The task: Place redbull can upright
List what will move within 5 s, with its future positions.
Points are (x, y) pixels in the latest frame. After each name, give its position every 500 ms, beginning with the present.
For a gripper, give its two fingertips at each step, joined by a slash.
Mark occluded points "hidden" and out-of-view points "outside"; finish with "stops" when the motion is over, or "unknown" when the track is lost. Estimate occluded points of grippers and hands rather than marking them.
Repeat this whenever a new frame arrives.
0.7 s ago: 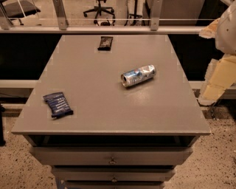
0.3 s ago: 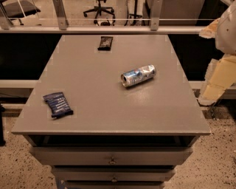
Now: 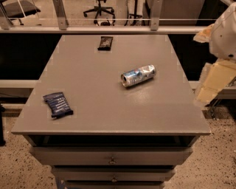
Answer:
silver and blue Red Bull can: (139, 76) (139, 76) (139, 76) (139, 76) (139, 76) (139, 76) (139, 76) (139, 75) (139, 75) (143, 67) (150, 51)
robot gripper with yellow fingers: (198, 104)/(194, 38) (177, 104)/(173, 46) (160, 101)/(155, 51) (149, 98)/(143, 54) (144, 96)/(135, 57) (140, 93)/(128, 58) (136, 91)/(125, 61) (133, 88)/(125, 66) (129, 86)/(124, 70) (132, 76)/(128, 61) (137, 56)/(135, 43)

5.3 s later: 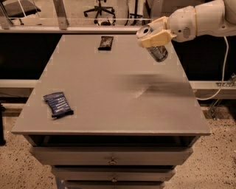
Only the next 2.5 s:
silver and blue Red Bull can: (153, 44) (156, 44) (157, 53) (158, 60) (160, 66) (160, 64)
robot gripper with yellow fingers: (140, 44)/(140, 33) (144, 41)/(145, 31) (148, 47)/(150, 38) (151, 52)/(154, 45) (155, 57)/(158, 50) (154, 59)/(159, 51)

